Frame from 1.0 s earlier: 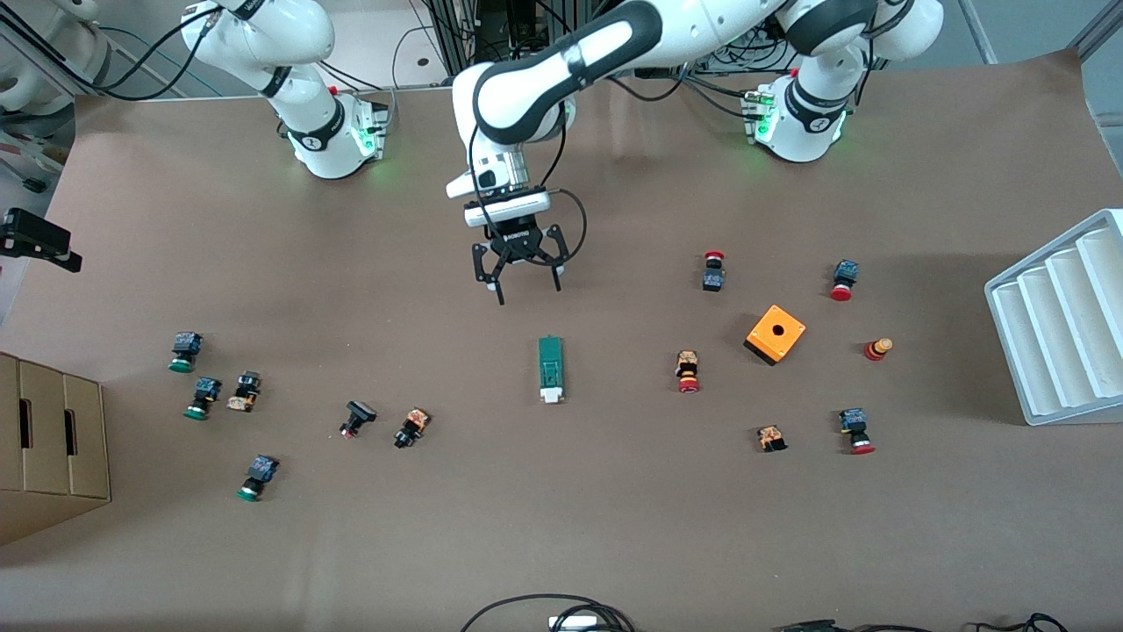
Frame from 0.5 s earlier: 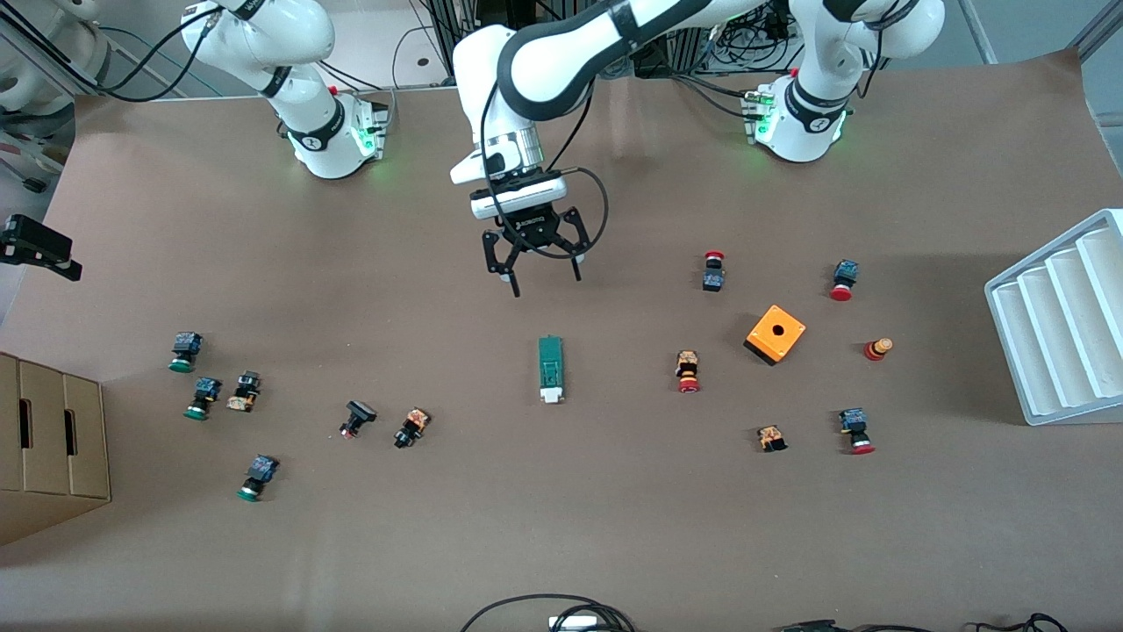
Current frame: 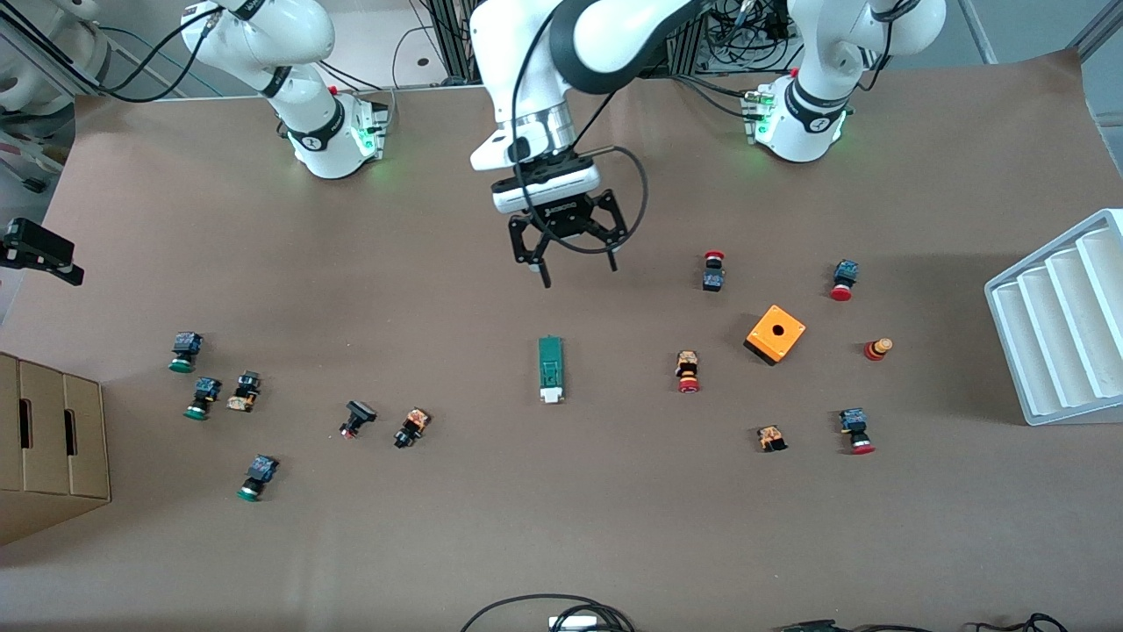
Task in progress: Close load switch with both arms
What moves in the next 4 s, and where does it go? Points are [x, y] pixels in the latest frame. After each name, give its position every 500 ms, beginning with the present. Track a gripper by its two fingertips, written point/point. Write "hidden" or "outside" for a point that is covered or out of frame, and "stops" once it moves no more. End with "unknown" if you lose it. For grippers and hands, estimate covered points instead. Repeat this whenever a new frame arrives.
robot's left gripper: [553, 290]/[613, 274] [591, 279]/[658, 266] [639, 274]/[713, 264] [699, 279]/[776, 267] [785, 311]/[860, 297] [837, 333]/[908, 315] [873, 352]/[939, 329] [914, 358]/[976, 333] [977, 347]/[1038, 323]

